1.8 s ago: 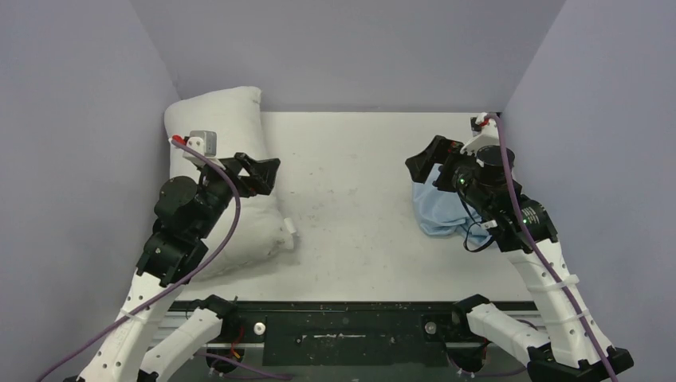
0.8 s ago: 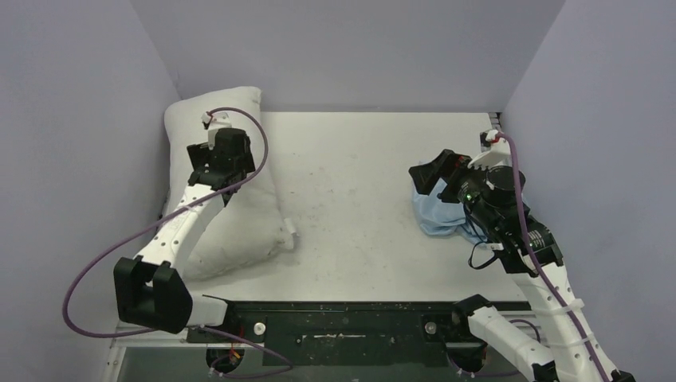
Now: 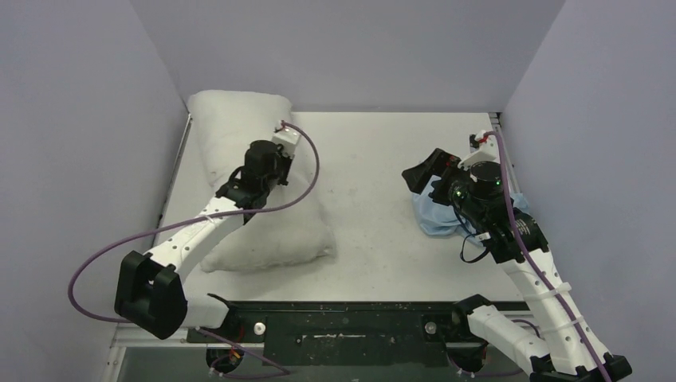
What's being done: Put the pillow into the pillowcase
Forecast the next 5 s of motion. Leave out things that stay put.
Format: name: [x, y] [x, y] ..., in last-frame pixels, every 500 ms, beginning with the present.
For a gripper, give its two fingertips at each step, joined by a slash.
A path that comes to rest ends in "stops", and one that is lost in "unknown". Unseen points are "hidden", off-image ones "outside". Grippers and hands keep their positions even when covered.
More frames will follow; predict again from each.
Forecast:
white pillow: [260, 183] [291, 179] [304, 169] [301, 161] stops
light blue pillowcase: [467, 205] [467, 205] [467, 205] [467, 205] [467, 205] [467, 205] [467, 205] [467, 204] [454, 207] [425, 216] [415, 216]
robot's left gripper: [283, 161]/[284, 162] [311, 152]/[312, 153] [309, 152]/[310, 153] [291, 121]/[301, 135] [293, 120]/[322, 139] [278, 185]/[308, 194] [275, 183]/[306, 193] [270, 181]/[301, 190] [288, 185]/[314, 198] [315, 185]/[335, 200] [335, 207]/[351, 226]
robot's right gripper: [404, 172]/[433, 181] [406, 171]/[434, 182] [403, 171]/[431, 183] [407, 173]/[434, 190] [420, 198]/[444, 223] [432, 214]/[446, 229] [436, 214]/[444, 225] [439, 223]/[440, 225] [405, 183]/[407, 184] [393, 173]/[394, 174] [389, 166]/[390, 166]

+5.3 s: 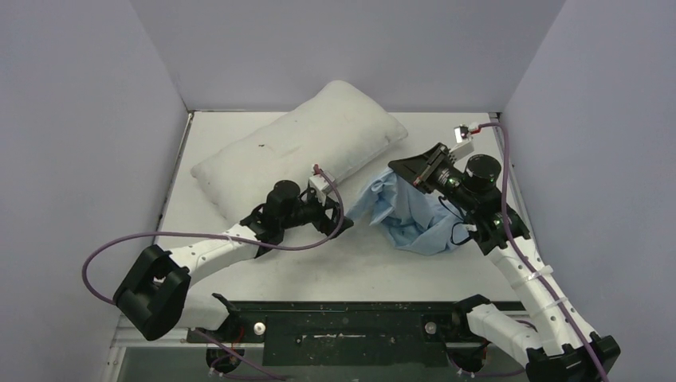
light blue pillowcase: [414, 214] [408, 194] [383, 161] [352, 187] [332, 204] [330, 198] [336, 168] [349, 155] [341, 166] [314, 168] [293, 180]
robot's left gripper: [338, 205]/[353, 222] [337, 163]/[338, 164] [310, 84]/[312, 85] [252, 145]/[254, 145] [249, 145]/[251, 144] [251, 138]/[253, 138] [222, 85]/[224, 85] [204, 88]/[206, 88] [220, 102]/[222, 102] [173, 66]/[175, 66] [123, 56]/[126, 55]
robot's right gripper: [390, 163]/[391, 164] [421, 127]/[422, 128] [433, 94]/[435, 94] [411, 170]/[433, 181] [409, 194]/[433, 208] [401, 187]/[421, 195] [458, 131]/[460, 132] [503, 124]/[505, 125] [471, 145]/[473, 146] [413, 145]/[414, 146] [415, 148]/[416, 148]

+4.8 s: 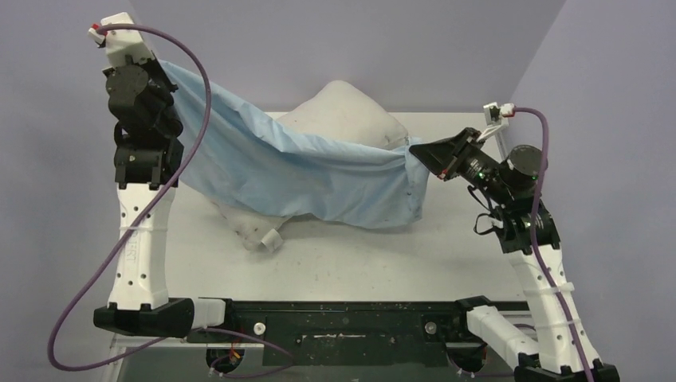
light blue pillowcase: [292, 168] [298, 209] [300, 218] [300, 218] [300, 218] [304, 217] [310, 213] [303, 213] [303, 212] [304, 211] [314, 209]
robot's left gripper: [137, 60]/[140, 59] [184, 73]/[192, 71] [221, 101]/[250, 104] [241, 153]/[265, 149] [237, 170]/[258, 161] [236, 170]/[256, 161] [235, 172]/[255, 162] [236, 161]/[258, 153] [240, 180]/[265, 172] [208, 207]/[231, 188] [200, 235]/[214, 209]
robot's right gripper: [412, 146]/[413, 146] [401, 165]/[410, 169] [408, 166]/[430, 176] [373, 189]/[392, 191] [380, 194]/[388, 193] [416, 188]/[418, 189] [430, 177]/[431, 179] [418, 161]/[432, 175] [375, 146]/[391, 163] [347, 136]/[356, 146] [367, 127]/[368, 128]

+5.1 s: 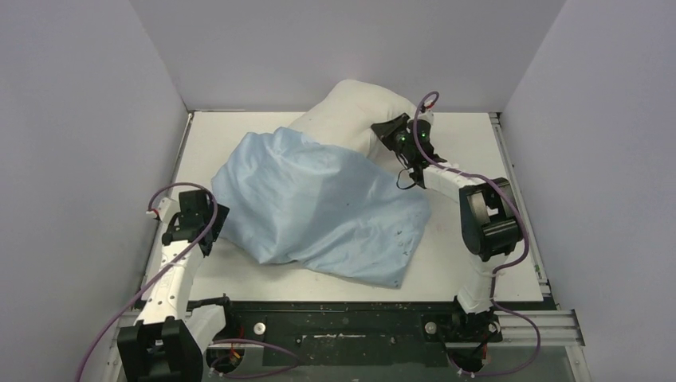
white pillow: [318, 163] [327, 165] [336, 160] [383, 147] [429, 134] [445, 145] [444, 173] [444, 173] [444, 173] [448, 173] [463, 166]
light blue pillowcase: [320, 208] [329, 208] [330, 207] [337, 207] [337, 203] [330, 205] [320, 209] [319, 209] [319, 209] [319, 208] [318, 202]
robot's left gripper: [209, 241]/[222, 214] [230, 240]/[237, 221] [221, 219]/[222, 217] [189, 192]/[190, 190] [179, 176]/[180, 174] [183, 153]/[184, 151] [198, 146]/[212, 137] [239, 159]/[270, 150] [264, 196]/[291, 189] [259, 191]/[285, 182] [258, 171]/[282, 162]
robot's right gripper: [374, 126]/[376, 128] [383, 130]/[384, 131] [392, 127]/[394, 128] [438, 118]/[440, 120] [481, 111]/[483, 114] [493, 129]/[495, 131] [457, 133]/[485, 150] [404, 154]/[435, 141] [381, 174]/[402, 150] [395, 150]/[399, 147] [428, 132]/[431, 131]

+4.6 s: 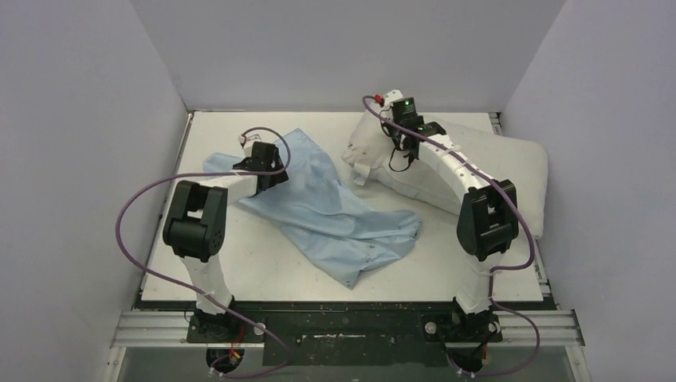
white pillow: [453, 172] [467, 164] [470, 168] [474, 172] [475, 175] [473, 176] [467, 190] [467, 202] [470, 192] [473, 183] [472, 183]
light blue pillowcase: [318, 208] [318, 200] [318, 198] [318, 197] [318, 197] [318, 197] [307, 180] [302, 177] stops
robot's left gripper: [254, 187]/[279, 177] [264, 160]/[288, 152] [286, 156]/[313, 154] [328, 233]/[353, 239] [330, 199]/[354, 196] [354, 195]/[356, 195] [311, 133]/[312, 132] [298, 141]/[313, 136] [332, 180]/[349, 180] [352, 211]/[371, 214] [359, 212]/[372, 214]
robot's right gripper: [405, 140]/[407, 139] [441, 134]/[444, 134] [455, 144]/[458, 145] [466, 152]/[469, 153] [470, 159]/[473, 160] [467, 160]/[470, 161] [453, 175]/[456, 176] [446, 198]/[450, 198] [471, 174]/[474, 176] stops

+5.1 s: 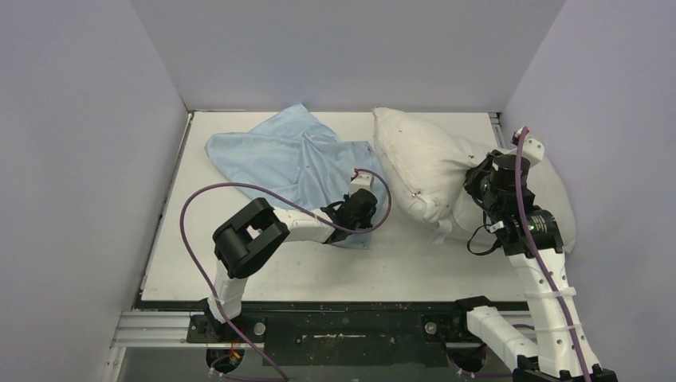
white pillow: [472, 184] [468, 201] [465, 216] [459, 218] [449, 215] [446, 218] [444, 218] [440, 214] [429, 217] [412, 224] [410, 226]
light blue pillowcase: [302, 173] [296, 172] [295, 171] [293, 171] [289, 170] [289, 171] [289, 172] [287, 172] [279, 173] [265, 184] [263, 186]
robot's left gripper: [364, 214]/[369, 214] [340, 200]/[342, 200] [310, 191]/[312, 191] [309, 188]/[310, 188] [307, 189]/[309, 189] [309, 202]/[310, 203] [316, 208]/[317, 209] [325, 213]/[326, 213] [324, 196]/[325, 196] [310, 220]/[319, 220] [280, 165]/[301, 166]
robot's right gripper: [471, 172]/[474, 173] [458, 181]/[461, 182] [443, 213]/[446, 213] [406, 218]/[409, 218] [391, 199]/[394, 200] [397, 203]/[400, 203] [395, 189]/[398, 190] [382, 187]/[385, 188] [367, 199]/[369, 199] [345, 211]/[357, 213] [357, 169]/[389, 168]

